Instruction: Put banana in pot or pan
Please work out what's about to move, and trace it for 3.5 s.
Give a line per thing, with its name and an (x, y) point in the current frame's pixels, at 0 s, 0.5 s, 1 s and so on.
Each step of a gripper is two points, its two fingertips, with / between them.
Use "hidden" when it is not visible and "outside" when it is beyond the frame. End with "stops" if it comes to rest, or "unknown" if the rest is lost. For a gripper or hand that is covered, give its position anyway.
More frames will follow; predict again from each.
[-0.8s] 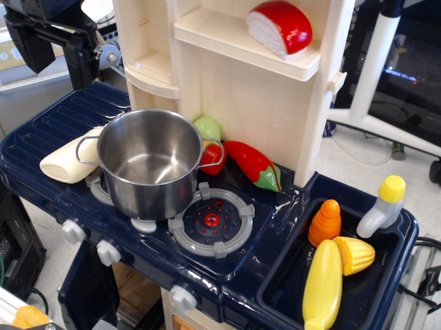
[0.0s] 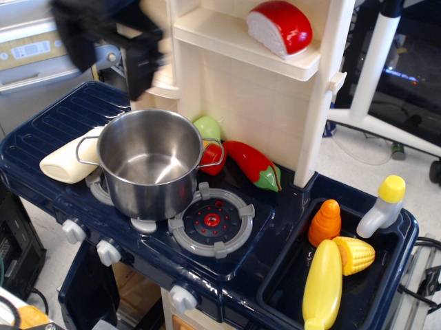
yellow toy banana: (322, 285) (322, 285) (322, 285) (322, 285) (322, 285) (286, 231) (250, 176) (221, 133)
black robot gripper: (83, 71)/(135, 98) (190, 151)/(263, 184) (277, 232)/(358, 265) (301, 282)/(368, 312) (284, 292)/(347, 317) (250, 243)/(310, 262) (215, 193)/(273, 207) (188, 153)/(244, 163)

